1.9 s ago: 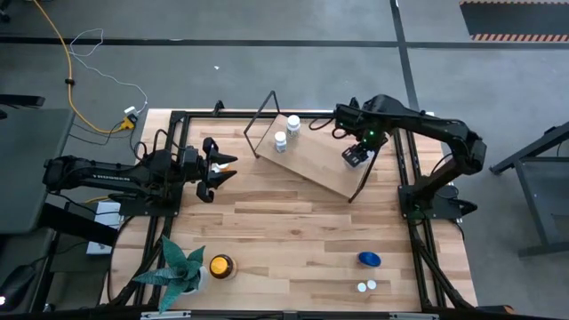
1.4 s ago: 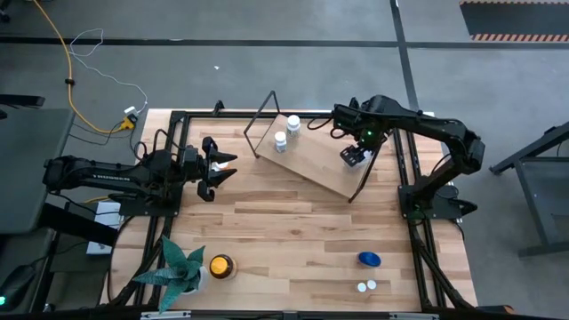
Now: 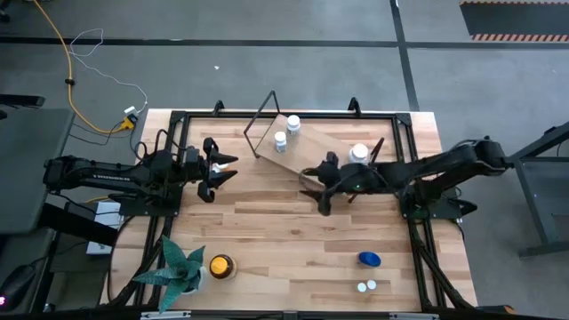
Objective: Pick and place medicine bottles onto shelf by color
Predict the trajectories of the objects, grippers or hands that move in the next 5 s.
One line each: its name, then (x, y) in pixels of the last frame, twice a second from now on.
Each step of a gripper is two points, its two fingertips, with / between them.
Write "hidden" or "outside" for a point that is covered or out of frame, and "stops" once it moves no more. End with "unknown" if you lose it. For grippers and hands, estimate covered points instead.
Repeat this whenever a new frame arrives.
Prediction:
orange pill bottle: (223, 167) (223, 167) (223, 167) (223, 167) hidden hidden hidden hidden hidden hidden (251, 173)
robot's left gripper: (238, 159)/(237, 171) (238, 156)/(238, 168) (227, 149)/(234, 157) (223, 149)/(234, 160) (218, 152)/(230, 162) (220, 156)/(231, 166) (218, 158)/(230, 167) (218, 158)/(229, 167) (220, 159)/(228, 165) (224, 159)/(232, 166) (242, 164)/(247, 172)
robot's right gripper: (299, 189)/(302, 173) (301, 181)/(304, 166) (301, 182)/(303, 167) (301, 181)/(304, 166) stops

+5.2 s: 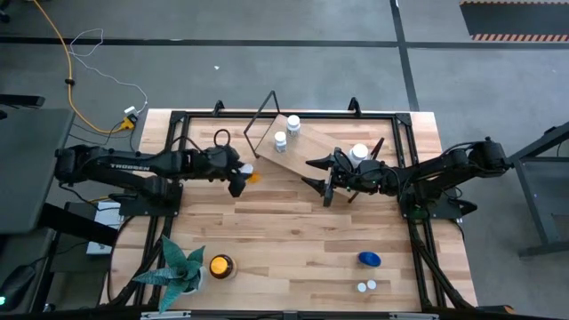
large white bottle: (357, 156) (357, 156) (355, 159) (351, 164) (346, 169) stops
orange pill bottle: (251, 173) hidden hidden hidden hidden hidden hidden hidden (269, 148) stops
robot's left gripper: (247, 165)/(252, 174) (266, 151)/(273, 161) (269, 145)/(276, 154) (268, 141)/(275, 150) (266, 138)/(273, 146) (267, 140)/(274, 150) (266, 135)/(276, 148) (263, 141)/(272, 156) (257, 140)/(264, 147) (266, 142)/(266, 142) (267, 140)/(267, 140)

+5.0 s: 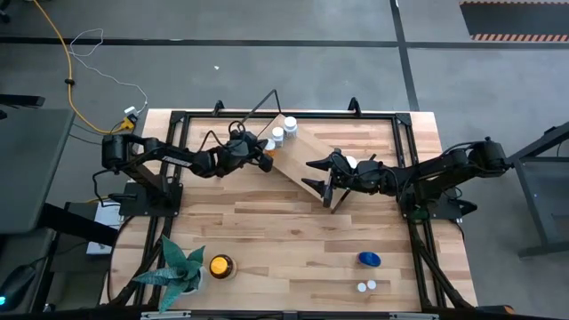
robot's left gripper: (267, 140)/(267, 140) (267, 141)/(267, 141) (267, 141)/(267, 141) (267, 142)/(267, 142) (267, 143)/(267, 143) (267, 139)/(267, 139) (256, 150)/(256, 150) (249, 162)/(249, 164) (247, 161)/(248, 166) stops
robot's right gripper: (301, 179)/(305, 164) (301, 179)/(305, 164) (301, 179)/(305, 164) (301, 179)/(305, 164) (301, 179)/(305, 164) (301, 179)/(305, 165) (301, 179)/(305, 164) (298, 196)/(298, 179) (340, 239)/(347, 223) (358, 264)/(366, 249) (364, 264)/(372, 249)

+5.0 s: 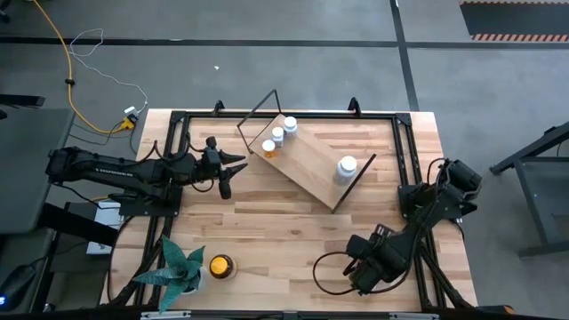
robot's right gripper: (364, 264)/(372, 249) (366, 265)/(372, 250) (367, 262)/(372, 250) (366, 261)/(369, 250) (302, 234)/(303, 222) (321, 179)/(326, 170) (329, 188)/(334, 179) (328, 188)/(335, 181) (327, 189)/(336, 180) (324, 182)/(332, 172) (309, 195)/(314, 183)

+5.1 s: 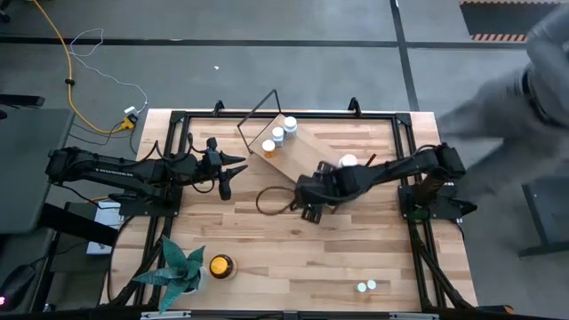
small pink bottle: hidden hidden hidden hidden hidden hidden hidden hidden hidden (235, 166) (255, 162)
robot's left gripper: (246, 159)/(248, 165) (246, 159)/(248, 164) (246, 159)/(247, 165) (227, 158)/(234, 167) (209, 162)/(220, 169) (214, 166)/(224, 173) (213, 168)/(224, 176) (213, 167)/(222, 174) (215, 169)/(220, 173) (232, 163)/(236, 167) (252, 158)/(256, 163)
robot's right gripper: (305, 199)/(309, 187) (267, 205)/(269, 191) (263, 200)/(265, 185) (263, 200)/(265, 185) (263, 200)/(265, 185) (263, 200)/(265, 185) (263, 200)/(265, 185) (263, 200)/(265, 185) (263, 200)/(265, 185) (263, 200)/(265, 185) (271, 203)/(272, 188)

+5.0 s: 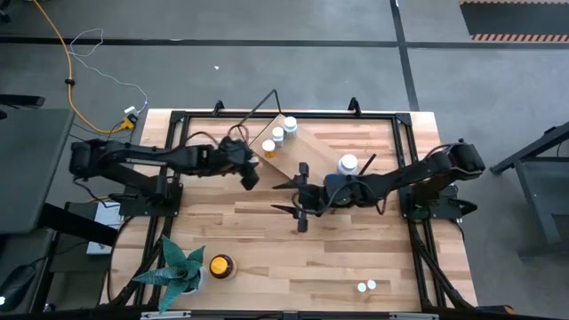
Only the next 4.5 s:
small pink bottle: (257, 162) hidden hidden hidden hidden (282, 150) stops
robot's left gripper: (254, 157)/(258, 163) (282, 152)/(285, 158) (283, 149)/(286, 155) (282, 146)/(285, 152) (279, 140)/(285, 151) (272, 148)/(277, 160) (246, 174)/(245, 189) (242, 174)/(241, 190) (240, 164)/(242, 178) (240, 164)/(242, 178)
robot's right gripper: (272, 204)/(272, 188) (277, 203)/(278, 187) (277, 203)/(279, 187) (277, 203)/(279, 187) (277, 203)/(279, 187) (277, 203)/(279, 187) (277, 203)/(279, 187) (278, 209)/(279, 193) (335, 255)/(339, 241) (368, 293)/(371, 278)

